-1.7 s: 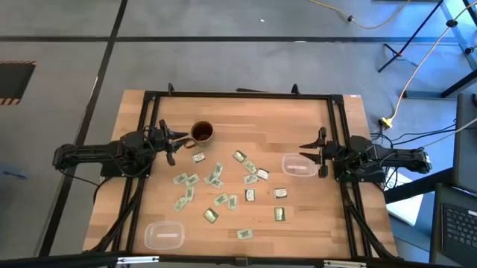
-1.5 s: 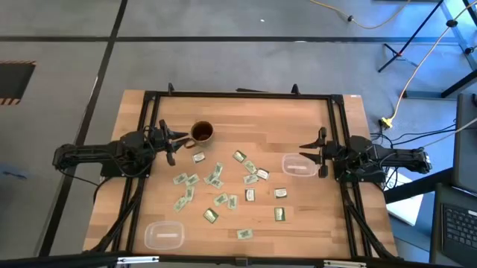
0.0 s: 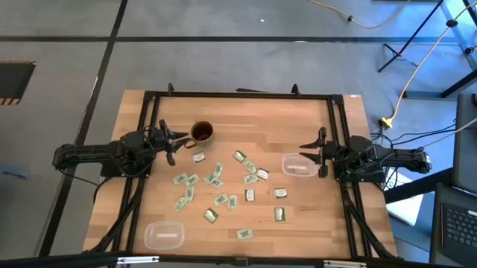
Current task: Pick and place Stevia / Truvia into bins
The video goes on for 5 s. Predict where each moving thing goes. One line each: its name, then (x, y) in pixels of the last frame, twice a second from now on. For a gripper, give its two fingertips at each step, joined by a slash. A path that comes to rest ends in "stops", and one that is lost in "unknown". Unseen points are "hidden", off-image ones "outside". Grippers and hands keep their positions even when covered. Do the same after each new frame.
robot's right gripper: (299, 153)/(299, 147) (299, 153)/(299, 147) (304, 145)/(305, 138) (283, 157)/(281, 150) (279, 198)/(277, 192) (279, 194)/(277, 189) (278, 193)/(278, 190) (279, 191)/(279, 190) (284, 178)/(283, 178) (295, 160)/(295, 159) (296, 163)/(296, 162)

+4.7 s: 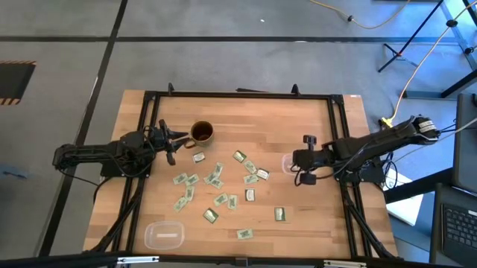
robot's right gripper: (295, 161)/(295, 161) (296, 163)/(296, 163) (295, 163)/(295, 162) (286, 174)/(286, 170) (283, 202)/(280, 197) (282, 215)/(280, 210) (280, 215)/(278, 211) (279, 213)/(279, 213) (286, 194)/(285, 193) (296, 164)/(296, 164) (298, 165)/(298, 164)

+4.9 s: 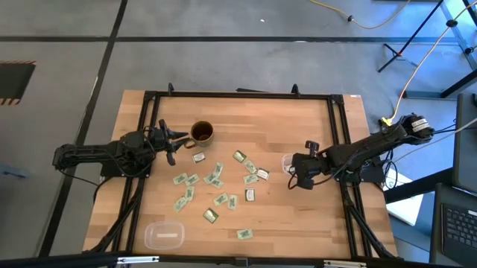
robot's right gripper: (297, 164)/(298, 164) (296, 166)/(297, 162) (278, 168)/(278, 162) (267, 172)/(267, 166) (265, 177)/(264, 172) (265, 177)/(265, 173) (267, 174)/(267, 173) (285, 168)/(285, 166) (299, 167)/(299, 166) (297, 169)/(298, 164) (283, 170)/(283, 164)

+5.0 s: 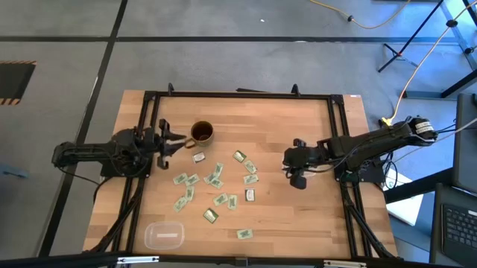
robot's left gripper: (186, 138)/(186, 143) (200, 158)/(199, 165) (189, 174)/(191, 180) (178, 195)/(181, 199) (179, 199)/(183, 204) (181, 204)/(184, 208) (181, 204)/(183, 207) (178, 209)/(178, 210) (185, 207)/(185, 207) (180, 226)/(180, 227) (171, 234)/(171, 235)
robot's right gripper: (283, 170)/(283, 164) (278, 170)/(279, 164) (279, 170)/(279, 164) (276, 168)/(276, 162) (275, 168)/(275, 162) (275, 168)/(275, 162) (275, 168)/(275, 162) (275, 168)/(274, 162) (274, 168)/(274, 162) (274, 168)/(273, 162) (270, 167)/(270, 161)

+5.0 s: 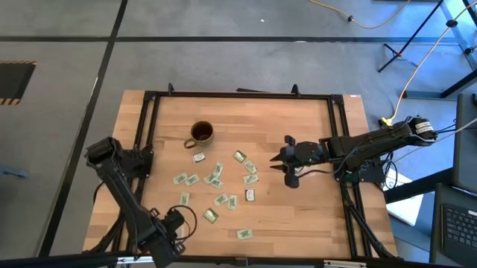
robot's left gripper: (171, 234)/(171, 235) (171, 231)/(174, 235) (180, 200)/(184, 204) (182, 191)/(186, 196) (182, 196)/(185, 201) (183, 199)/(186, 203) (184, 200)/(185, 202) (184, 201)/(186, 204) (190, 206)/(191, 207) (191, 204)/(191, 204) (191, 213)/(192, 214)

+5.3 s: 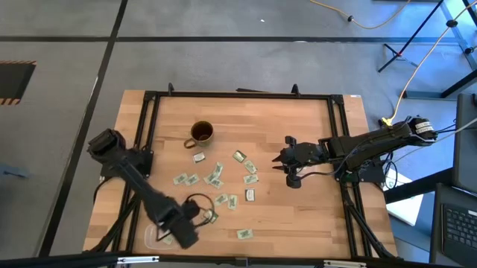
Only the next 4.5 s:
robot's left gripper: (185, 228)/(185, 228) (171, 238)/(171, 239) (172, 233)/(173, 233) (174, 225)/(177, 227) (179, 185)/(181, 188) (178, 161)/(181, 164) (177, 171)/(180, 174) (184, 176)/(187, 180) (178, 178)/(181, 182) (180, 180)/(181, 182)

